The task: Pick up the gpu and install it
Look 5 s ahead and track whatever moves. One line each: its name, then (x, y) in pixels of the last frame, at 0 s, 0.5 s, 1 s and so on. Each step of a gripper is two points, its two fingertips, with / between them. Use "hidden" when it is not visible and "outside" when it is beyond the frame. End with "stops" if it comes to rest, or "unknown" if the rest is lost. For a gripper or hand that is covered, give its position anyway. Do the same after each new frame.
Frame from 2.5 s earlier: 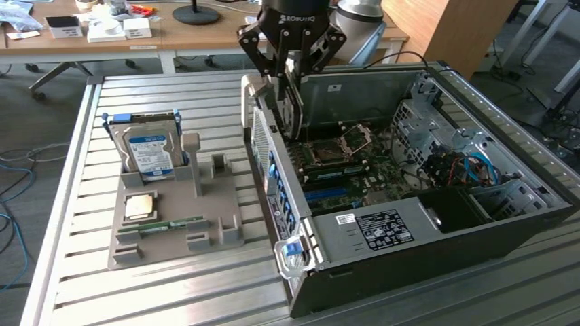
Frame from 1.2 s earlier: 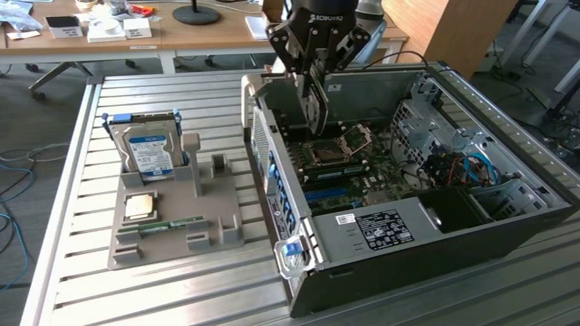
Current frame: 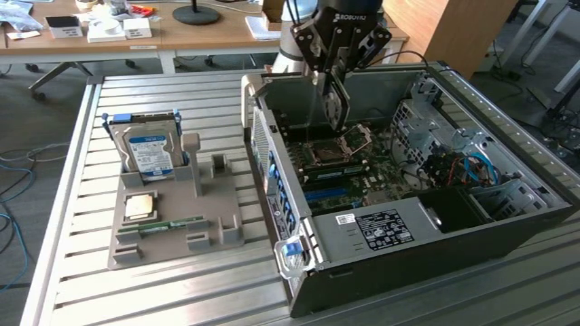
graphics card: (334, 95) (341, 94) (347, 94) (352, 93) (358, 91) (363, 91) (368, 91) (373, 91) (378, 90) (382, 90) (385, 89)
gripper: (334, 90)/(323, 90) (341, 89)/(331, 89) (347, 88)/(337, 88) (352, 87)/(342, 88) (358, 86)/(348, 87) (363, 85)/(353, 86) (369, 85)/(359, 85) (374, 84)/(364, 85) (379, 83)/(370, 84) (384, 83)/(375, 84) (386, 83)/(377, 83)

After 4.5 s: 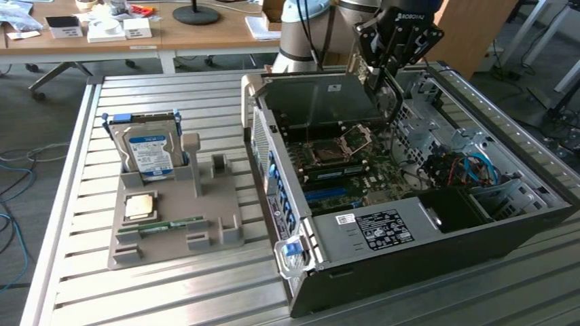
graphics card: (382, 90) (385, 89) (385, 89) (387, 88) (390, 88) (393, 87) (395, 87) (395, 87) stops
gripper: (384, 83)/(375, 84) (386, 83)/(377, 83) (387, 83)/(377, 83) (389, 82)/(380, 83) (393, 82)/(383, 83) (396, 82)/(387, 82) (398, 82)/(389, 82) stops

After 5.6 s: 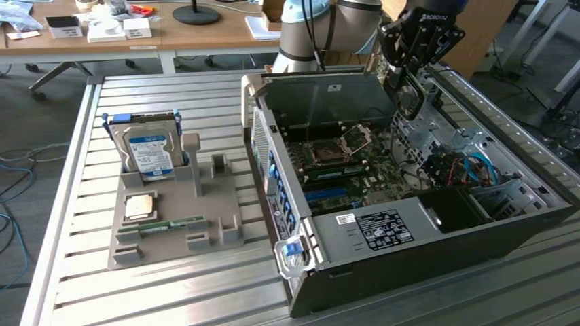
graphics card: (401, 86) (405, 86) (408, 85) (411, 85) (412, 85) (414, 84) stops
gripper: (405, 81)/(396, 82) (409, 81)/(399, 81) (413, 81)/(404, 81) (416, 80)/(407, 81) (419, 80)/(410, 81) (420, 80)/(412, 81) stops

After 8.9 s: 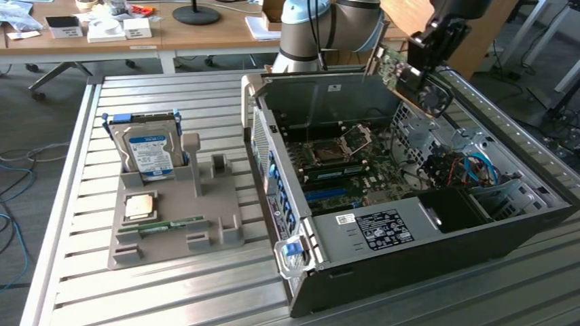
graphics card: (412, 82) (411, 83) (409, 83) (408, 83) (406, 84) (405, 85) (404, 86) (403, 87) stops

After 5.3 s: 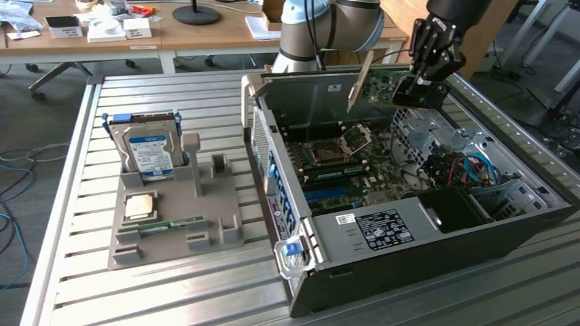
graphics card: (400, 90) (400, 91) (400, 91) (400, 92) (400, 93) (398, 95) (393, 96) (388, 99) (385, 102) (384, 104) (383, 107)
gripper: (411, 85)/(414, 90) (410, 85)/(415, 91) (410, 86)/(415, 92) (409, 86)/(415, 92) (409, 86)/(415, 92) (407, 87)/(413, 93) (402, 89)/(407, 95) (398, 92)/(403, 98) (393, 96)/(398, 102) stops

